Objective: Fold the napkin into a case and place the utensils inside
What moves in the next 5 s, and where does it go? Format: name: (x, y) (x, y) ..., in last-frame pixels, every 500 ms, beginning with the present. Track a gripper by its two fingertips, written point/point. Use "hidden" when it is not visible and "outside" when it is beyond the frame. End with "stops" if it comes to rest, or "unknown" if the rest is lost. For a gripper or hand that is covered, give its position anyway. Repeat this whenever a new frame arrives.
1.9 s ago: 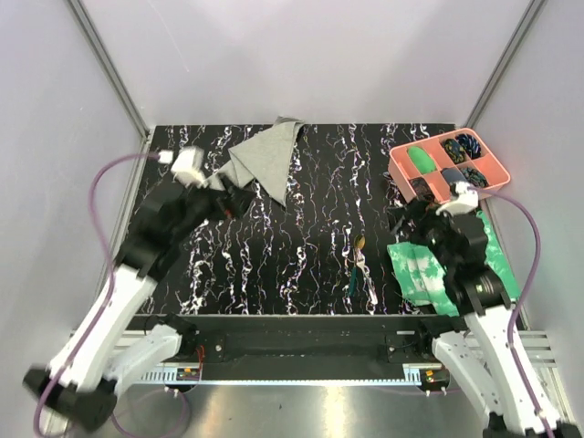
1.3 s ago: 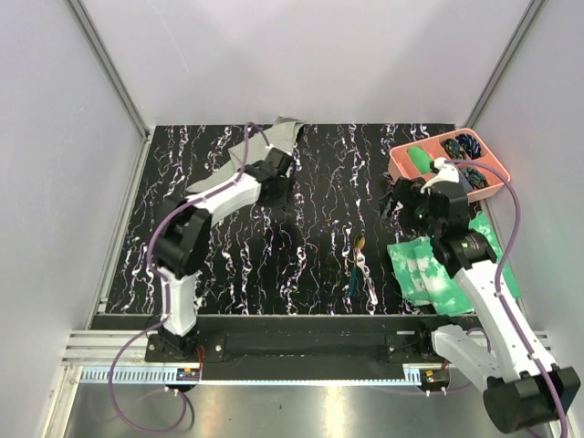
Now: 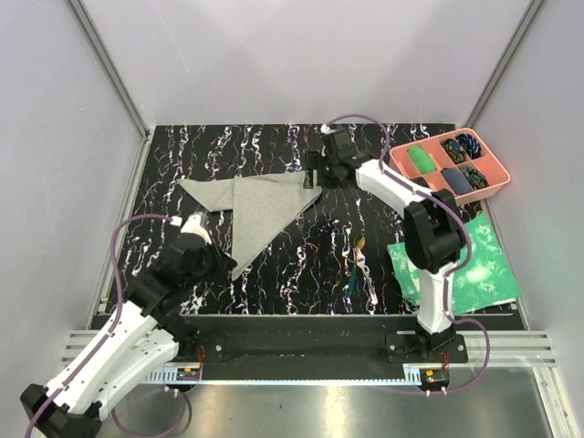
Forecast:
grey cloth napkin: (256, 207) (257, 207) (253, 210) (235, 241) (235, 242) (235, 242) (235, 242) (236, 241) (245, 235) (251, 229) (253, 229)
robot's left gripper: (236, 262)/(236, 262) (251, 247)/(263, 245) (228, 229)/(248, 223) (224, 239)/(245, 229) (219, 267)/(228, 260) (152, 251)/(159, 240) (146, 259)/(155, 247) (151, 263)/(168, 245) (223, 280)/(236, 274) (245, 278)/(259, 271) (245, 284)/(261, 278)
robot's right gripper: (306, 187)/(328, 187) (319, 177)/(328, 176) (289, 187)/(289, 187) (272, 245)/(291, 240) (257, 261)/(270, 255) (219, 282)/(228, 274) (225, 287)/(233, 280) (231, 276)/(231, 276) (292, 213)/(292, 213) (297, 229)/(297, 229) (299, 227)/(299, 227)

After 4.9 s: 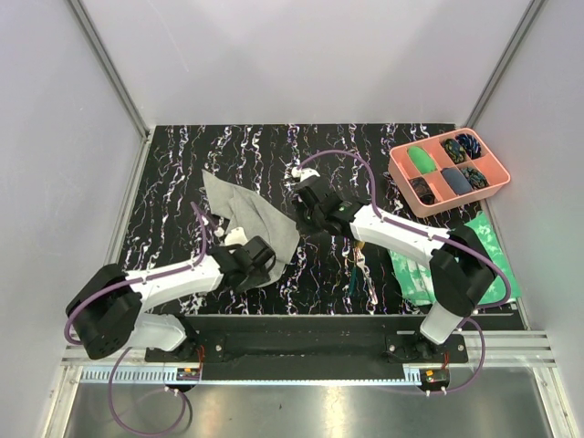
grey cloth napkin: (253, 229) (254, 229) (258, 228) (272, 223) (273, 217) (271, 216) (277, 218) (279, 218) (291, 238) (292, 249) (287, 246)
robot's left gripper: (247, 284)/(263, 277) (242, 285)/(257, 280) (250, 276)/(250, 276) (201, 167)/(201, 167) (94, 160)/(94, 160) (104, 190)/(104, 190) (206, 231)/(206, 231) (175, 209)/(175, 209) (179, 216)/(179, 216) (208, 231)/(208, 231) (206, 237)/(206, 237)
robot's right gripper: (299, 227)/(299, 227) (301, 229)/(301, 229) (308, 220)/(308, 220) (368, 160)/(368, 160) (456, 148)/(456, 148) (420, 150)/(420, 150) (342, 144)/(342, 144) (347, 137)/(347, 137) (379, 138)/(379, 138) (313, 169)/(332, 170) (327, 257)/(337, 257)

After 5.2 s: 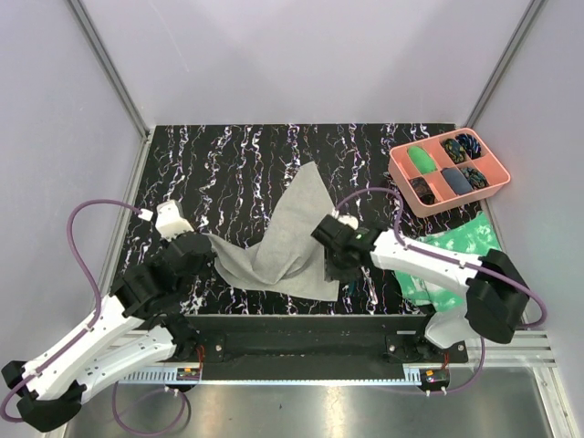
grey cloth napkin: (287, 246) (287, 246) (287, 246) (287, 245) (283, 222) (299, 216) (282, 245) (271, 221) (271, 221) (268, 222) (255, 230)
robot's left gripper: (206, 237)/(206, 237) (203, 236)/(203, 236) (203, 237)/(203, 237) (203, 238)/(203, 238) (171, 183)/(171, 183) (127, 175)/(127, 175) (177, 154)/(177, 154) (173, 164)/(187, 162) (191, 181)/(208, 174) (211, 240)/(229, 224) (187, 246)/(204, 228)
robot's right gripper: (329, 279)/(340, 279) (328, 295)/(340, 296) (330, 298)/(339, 300) (335, 280)/(335, 280) (378, 152)/(378, 152) (422, 146)/(422, 146) (370, 131)/(370, 131) (321, 133)/(333, 133) (324, 166)/(346, 167) (294, 212)/(316, 209) (284, 240)/(307, 235)

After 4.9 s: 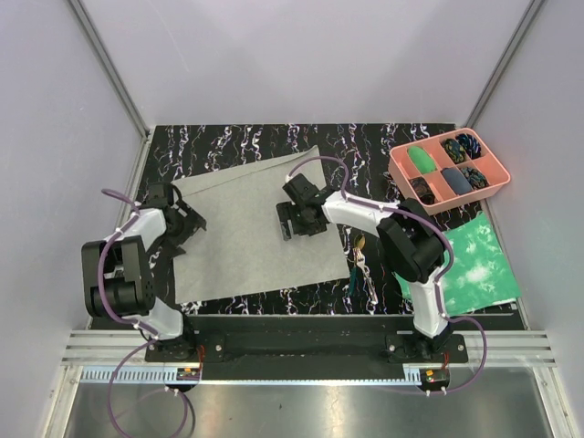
robot's left gripper: (186, 250)/(204, 230) (189, 201)/(194, 197) (197, 196)/(199, 194) (185, 163)/(186, 160) (191, 133)/(194, 128) (224, 223)/(228, 219) (221, 248)/(226, 242) (221, 184)/(222, 183) (217, 185)/(217, 185) (210, 169)/(210, 169) (204, 140)/(206, 135)
robot's right gripper: (287, 239)/(309, 234) (284, 241)/(307, 237) (280, 240)/(303, 237) (282, 242)/(303, 239) (285, 242)/(310, 239) (279, 206)/(305, 202) (282, 214)/(307, 209) (283, 214)/(296, 212) (288, 221)/(290, 220) (287, 221)/(289, 221) (286, 222)/(302, 220)

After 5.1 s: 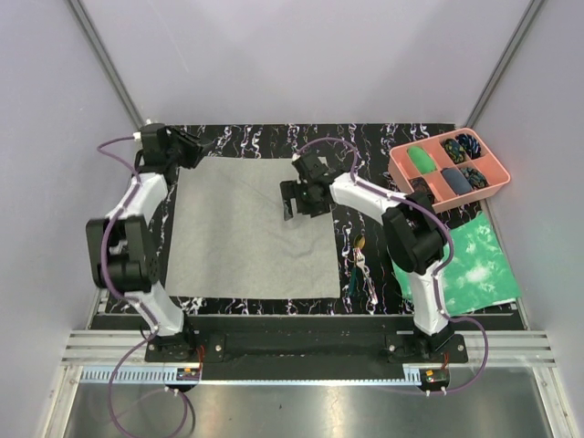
grey cloth napkin: (253, 230) (253, 229) (259, 208) (263, 199) (265, 198) (265, 198) (265, 198) (265, 198) (264, 199) (259, 203) (255, 207)
robot's left gripper: (207, 150)/(210, 143) (225, 229)/(233, 222) (227, 210)/(234, 202) (213, 199)/(226, 187) (186, 278)/(197, 265) (175, 273)/(180, 266) (173, 258)/(182, 249) (178, 260)/(187, 252) (181, 263)/(190, 255) (179, 260)/(179, 260) (175, 268)/(175, 268)
robot's right gripper: (287, 219)/(311, 216) (296, 216)/(321, 211) (306, 185)/(329, 182) (314, 180)/(340, 179) (323, 221)/(351, 225) (329, 219)/(358, 223) (329, 221)/(358, 224) (329, 220)/(357, 224) (327, 219)/(356, 223) (321, 229)/(342, 235) (326, 258)/(336, 261)

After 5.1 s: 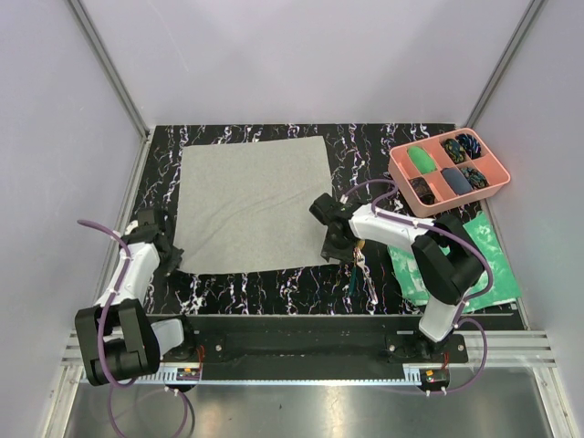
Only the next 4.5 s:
grey cloth napkin: (255, 207) (255, 207) (255, 207) (256, 209) (258, 213) (256, 235) (262, 240) (265, 241) stops
robot's left gripper: (175, 268)/(175, 268) (176, 268)/(176, 268) (176, 268)/(176, 268) (179, 252)/(179, 252) (119, 178)/(119, 178) (141, 152)/(141, 152) (190, 160)/(190, 160) (195, 183)/(195, 183) (190, 256)/(190, 256) (185, 264)/(185, 264)
robot's right gripper: (330, 260)/(340, 263) (336, 259)/(346, 262) (338, 259)/(343, 261) (342, 245)/(342, 245) (393, 199)/(393, 199) (361, 160)/(361, 160) (340, 155)/(340, 155) (339, 173)/(339, 173) (346, 241)/(346, 241) (350, 256)/(350, 256)

